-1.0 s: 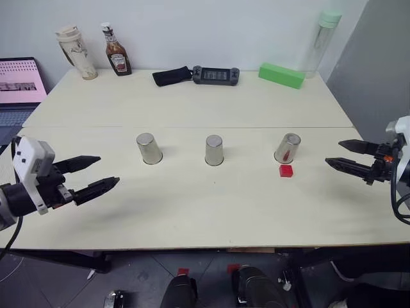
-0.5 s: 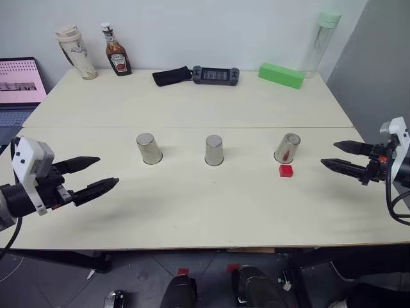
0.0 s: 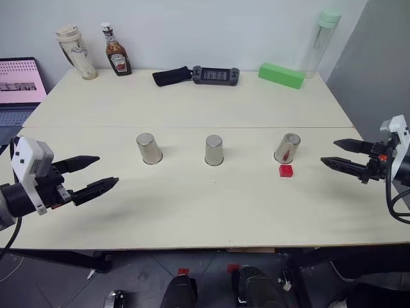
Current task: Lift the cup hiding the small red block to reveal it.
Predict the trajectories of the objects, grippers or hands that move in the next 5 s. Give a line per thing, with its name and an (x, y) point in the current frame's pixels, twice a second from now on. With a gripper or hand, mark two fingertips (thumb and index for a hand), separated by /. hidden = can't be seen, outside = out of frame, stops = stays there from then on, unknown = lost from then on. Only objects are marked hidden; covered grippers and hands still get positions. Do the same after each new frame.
steel cup: (287, 149) (287, 149) (287, 149) (294, 147) (284, 152) (240, 144) (219, 152) stops
steel cup: (214, 151) (214, 151) (214, 151) (214, 151) (219, 155) (264, 162) (274, 151) stops
left gripper: (100, 158)/(119, 179) (102, 158)/(120, 179) (104, 159)/(122, 180) (103, 159)/(122, 180) (102, 158)/(121, 179) (101, 157)/(120, 178) (103, 159)/(122, 179) (111, 160)/(129, 182) (165, 158)/(184, 178) stops
right gripper: (333, 142)/(320, 158) (333, 141)/(320, 158) (339, 146)/(325, 161) (339, 144)/(325, 160) (338, 144)/(325, 160) (337, 144)/(323, 160) (333, 142)/(320, 159) (328, 139)/(315, 158) (243, 124)/(230, 147) (224, 123)/(206, 137) (223, 130)/(207, 146)
human hand on the left: outside outside (364, 130)/(348, 120) (308, 147)/(282, 152) (295, 157)/(274, 156) (250, 150)/(231, 148) (229, 159)/(210, 158) outside outside outside outside
human hand on the right: outside outside outside outside (222, 149)/(209, 156) (263, 153)/(252, 158) (272, 144)/(261, 151) outside outside outside outside

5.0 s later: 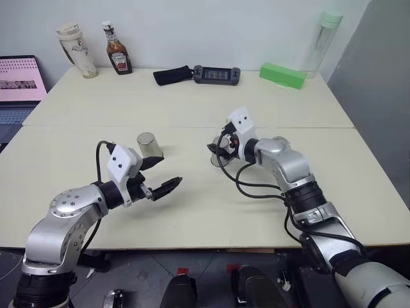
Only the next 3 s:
steel cup: (219, 152) (219, 152) (219, 142) (223, 141) (241, 158) (240, 163) (240, 167)
right gripper: (223, 130)/(207, 146) (220, 142)/(209, 155) (222, 132)/(209, 144) (225, 132)/(213, 144) (241, 145)/(229, 158) (238, 131)/(224, 148) (236, 125)/(219, 145)

